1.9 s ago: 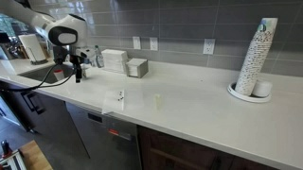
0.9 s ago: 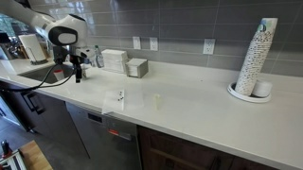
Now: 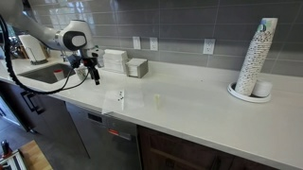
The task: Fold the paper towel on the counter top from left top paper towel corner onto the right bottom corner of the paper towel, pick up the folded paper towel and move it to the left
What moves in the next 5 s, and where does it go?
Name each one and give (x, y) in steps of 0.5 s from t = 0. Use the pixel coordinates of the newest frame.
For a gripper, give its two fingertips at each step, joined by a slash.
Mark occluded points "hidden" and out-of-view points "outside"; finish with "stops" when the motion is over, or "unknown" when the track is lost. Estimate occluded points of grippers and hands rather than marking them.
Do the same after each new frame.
white paper towel with dark bits: (123, 100) (123, 100) (123, 100) (123, 100) (123, 100) (123, 100) (122, 100) (121, 99) (119, 99) (118, 97) (115, 94)
gripper: (98, 84)/(94, 79) (108, 87)/(102, 85) (109, 88)/(103, 85) (109, 88)/(103, 85) (111, 90)/(104, 87) (113, 93)/(106, 90) (111, 93)/(107, 91) (109, 92)/(108, 91) (109, 91)/(109, 91) (110, 88)/(110, 88) (109, 84)/(109, 84)

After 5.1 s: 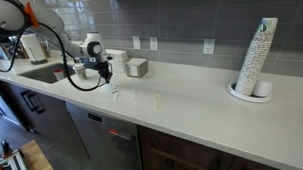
white paper towel with dark bits: (115, 94) (113, 91) (115, 90) (119, 94) (119, 92) (119, 89) (119, 88) (119, 90) (122, 93) (123, 94) (125, 94)
gripper: (108, 83)/(108, 83) (107, 81)/(107, 81) (114, 79)/(113, 79) (119, 82)/(119, 82) (118, 79)/(118, 79) (115, 73)/(115, 73) (114, 76)/(114, 76) (117, 80)/(117, 80) (120, 82)/(120, 82) (121, 82)/(121, 82) (122, 78)/(122, 78)

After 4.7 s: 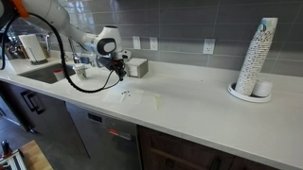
white paper towel with dark bits: (124, 94) (125, 93) (126, 92) (127, 94) (128, 95) (128, 95) (129, 96) stops
gripper: (122, 81)/(122, 81) (123, 77)/(123, 77) (125, 78)/(125, 78) (128, 81)/(128, 80) (134, 86)/(133, 86) (135, 96)/(135, 95) (137, 100)/(137, 100) (138, 102)/(134, 99) (136, 107)/(132, 101) stops

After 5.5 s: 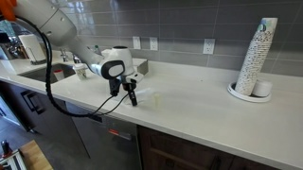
white paper towel with dark bits: (129, 97) (129, 96) (128, 95) (128, 91) (128, 86) (120, 82) (115, 80) (107, 77) (103, 76) (101, 76) (100, 76)
gripper: (135, 107)/(133, 103) (133, 103)/(133, 102) (132, 99)/(132, 99) (131, 87)/(131, 87) (126, 78)/(126, 78) (120, 76)/(120, 76) (114, 72)/(114, 72) (106, 70)/(106, 70) (103, 68)/(103, 68) (102, 68)/(102, 68) (99, 67)/(99, 67)

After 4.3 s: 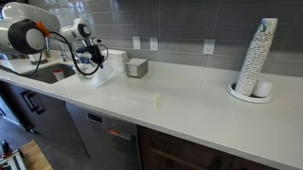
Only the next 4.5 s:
gripper: (102, 68)/(102, 68) (100, 67)/(100, 67) (100, 69)/(100, 69) (102, 69)/(97, 70) (105, 60)/(95, 62) (103, 57)/(94, 58) (98, 59)/(90, 59) (96, 52)/(90, 51) (89, 46)/(85, 45) (83, 47)/(79, 45)

